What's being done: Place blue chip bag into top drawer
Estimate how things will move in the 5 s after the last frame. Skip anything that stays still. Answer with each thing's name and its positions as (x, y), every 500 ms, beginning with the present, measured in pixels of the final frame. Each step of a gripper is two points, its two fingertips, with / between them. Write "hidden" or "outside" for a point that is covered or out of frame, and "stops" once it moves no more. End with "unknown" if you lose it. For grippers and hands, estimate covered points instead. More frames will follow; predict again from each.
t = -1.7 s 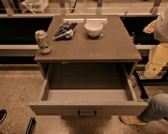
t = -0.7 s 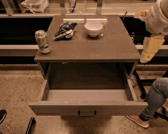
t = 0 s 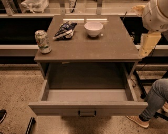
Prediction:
robot gripper with yellow fingers: (132, 9)/(140, 57) (122, 5)/(133, 51) (108, 0)/(123, 40) (93, 0)/(111, 34) (82, 3)/(101, 34) (72, 7)/(92, 37) (63, 11)/(84, 40) (60, 14)/(79, 40) (61, 18)/(76, 40) (61, 23)/(73, 40) (64, 28)/(71, 38)

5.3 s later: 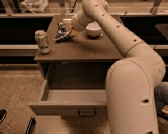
blue chip bag: (64, 32) (71, 28) (83, 25) (89, 32) (95, 39) (98, 48) (93, 59) (96, 72) (101, 77) (101, 76) (103, 80)
robot gripper with yellow fingers: (66, 30)/(69, 36) (73, 25)/(76, 31) (86, 21)/(88, 27) (94, 29)/(96, 36) (102, 37)/(104, 44) (106, 46)/(109, 53) (102, 57)/(106, 64) (104, 69)/(108, 75) (107, 75)/(111, 81) (107, 74)/(110, 80) (105, 70)/(110, 83)

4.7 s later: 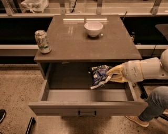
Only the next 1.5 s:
blue chip bag: (101, 76) (103, 82) (106, 89) (107, 93)
robot gripper with yellow fingers: (106, 74)/(109, 80) (104, 68)/(111, 84) (103, 63)/(112, 89) (101, 60)/(113, 92)

